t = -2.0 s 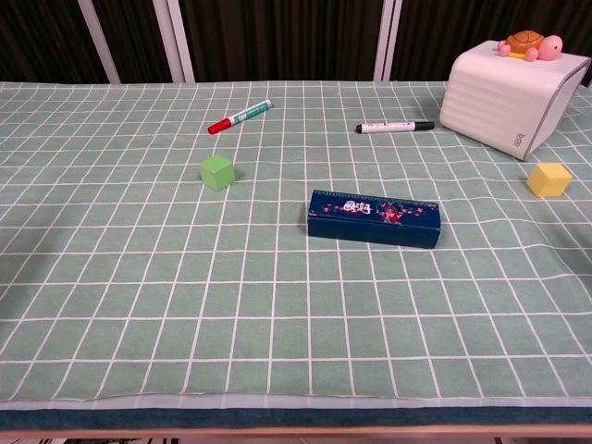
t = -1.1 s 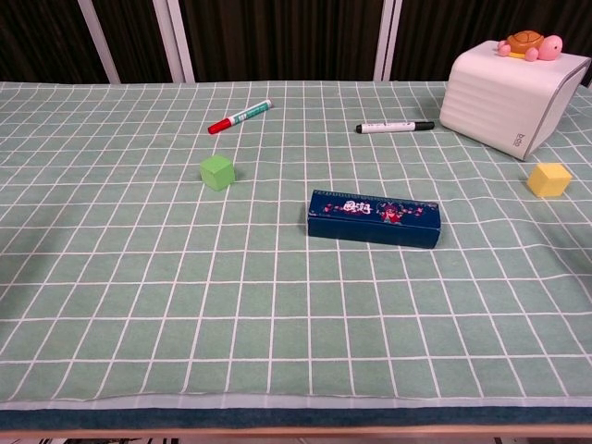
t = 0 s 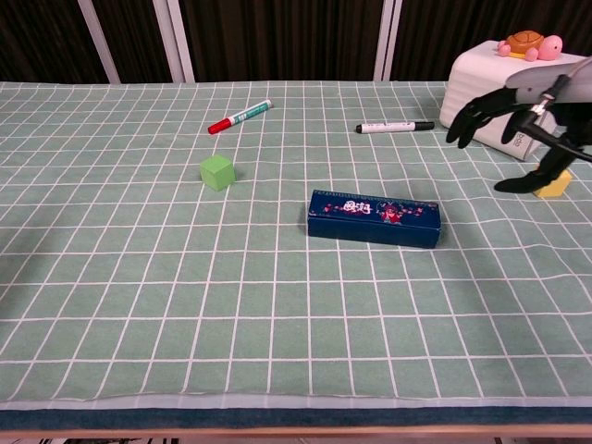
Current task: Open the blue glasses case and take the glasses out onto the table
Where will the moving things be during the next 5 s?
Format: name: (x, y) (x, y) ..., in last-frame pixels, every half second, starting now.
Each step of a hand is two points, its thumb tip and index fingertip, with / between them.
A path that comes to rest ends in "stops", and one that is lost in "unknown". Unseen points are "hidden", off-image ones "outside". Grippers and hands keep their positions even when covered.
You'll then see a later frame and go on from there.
five-fingered robot hand: (495, 188)/(448, 142) (413, 198)/(387, 166) (374, 218)/(351, 183) (357, 227)/(336, 192) (350, 232)/(330, 197) (349, 235)/(326, 201) (345, 238)/(322, 203) (347, 236)/(323, 203) stops

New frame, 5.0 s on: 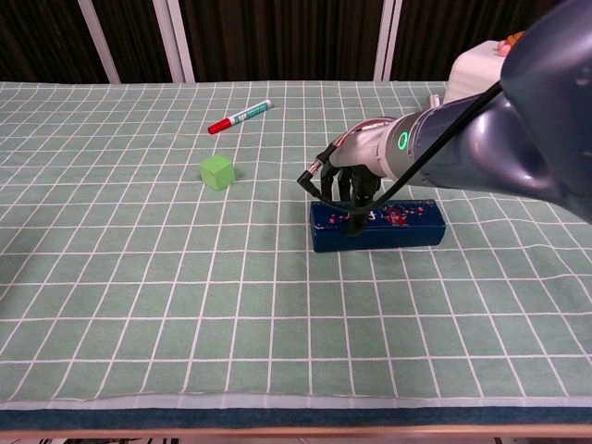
blue glasses case: (376, 226) (380, 223) (388, 230) (394, 222) (398, 222) (397, 221) (396, 219) (396, 219) (394, 216) (391, 214) (390, 215)
five-fingered robot hand: (349, 234)/(327, 203) (352, 230)/(329, 200) (356, 230)/(330, 201) (366, 220)/(336, 194) (373, 223)/(339, 196) (368, 225)/(333, 197) (363, 200)/(330, 164) (393, 182)/(368, 135) (424, 170)/(401, 112) (460, 205)/(422, 138) (470, 238)/(421, 148)

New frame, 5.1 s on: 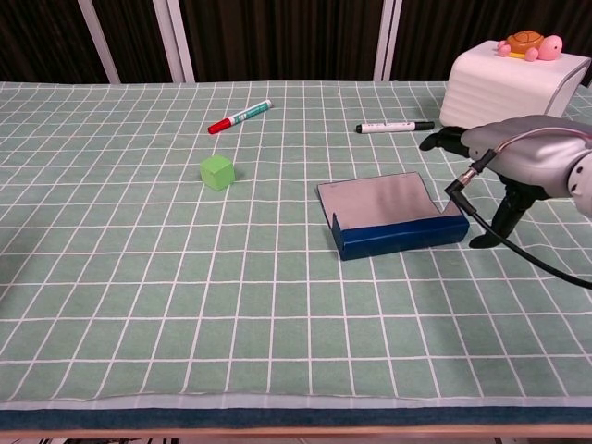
blue glasses case: (389, 216) (389, 216) (388, 216) (374, 213) (355, 209) (340, 210) (329, 209) (319, 210) stops
wire-framed glasses: hidden hidden hidden hidden hidden (368, 210) (359, 205) (348, 202) stops
five-fingered robot hand: (470, 244)/(420, 148) (462, 228)/(423, 132) (461, 233)/(428, 142) (445, 220)/(417, 131) (420, 198)/(397, 114) (402, 190)/(386, 112) (383, 176)/(373, 102) (361, 164)/(350, 90) (359, 157)/(337, 79) (408, 191)/(358, 111) (454, 236)/(382, 159)

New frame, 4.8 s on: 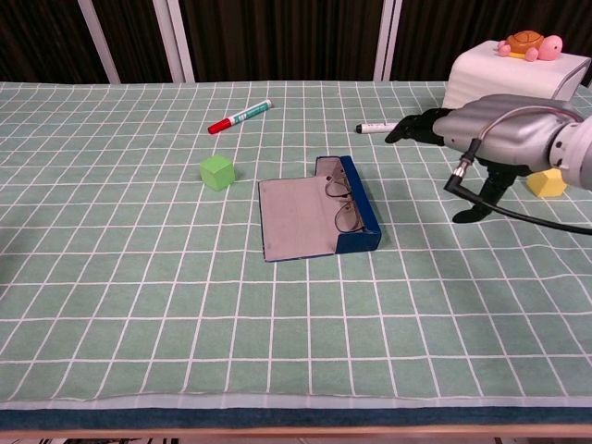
blue glasses case: (317, 212) (317, 212) (317, 212) (317, 212) (317, 212) (317, 212) (320, 217) (328, 224) (339, 227) (349, 225) (355, 223)
five-fingered robot hand: (453, 219)/(386, 141) (455, 260)/(376, 186) (424, 253)/(356, 202) (415, 263)/(357, 222) (414, 267)/(358, 227) (412, 268)/(358, 230) (420, 267)/(370, 230) (433, 261)/(386, 226) (442, 249)/(399, 217) (442, 233)/(403, 205) (438, 222)/(403, 197)

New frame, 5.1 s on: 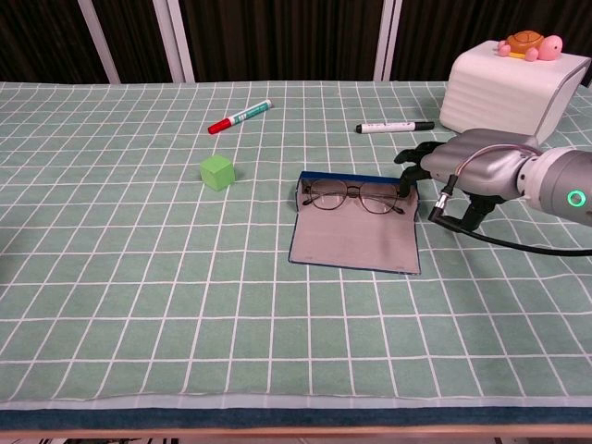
five-fingered robot hand: (437, 220)/(402, 195) (432, 209)/(403, 187) (430, 196)/(386, 147) (402, 184)/(366, 143) (370, 181)/(346, 155) (353, 189)/(337, 171) (350, 187)/(337, 172) stops

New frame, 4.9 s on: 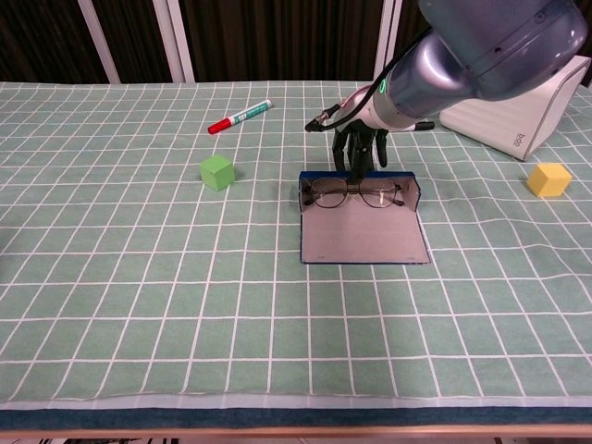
blue glasses case: (363, 218) (362, 216) (351, 216) (347, 207) (344, 186) (348, 176) (349, 170) (346, 166) (366, 137) (420, 130) (452, 157)
wire-framed glasses: (353, 192) (353, 191) (351, 188) (346, 178) (339, 158) (343, 150) (346, 154) (354, 228) stops
five-fingered robot hand: (352, 183)/(340, 173) (351, 182)/(339, 173) (349, 180)/(339, 170) (344, 169)/(334, 159) (339, 149)/(326, 138) (342, 140)/(327, 128) (341, 135)/(327, 121) (339, 131)/(325, 117) (361, 100)/(344, 84) (414, 93)/(399, 78) (452, 120)/(431, 100)

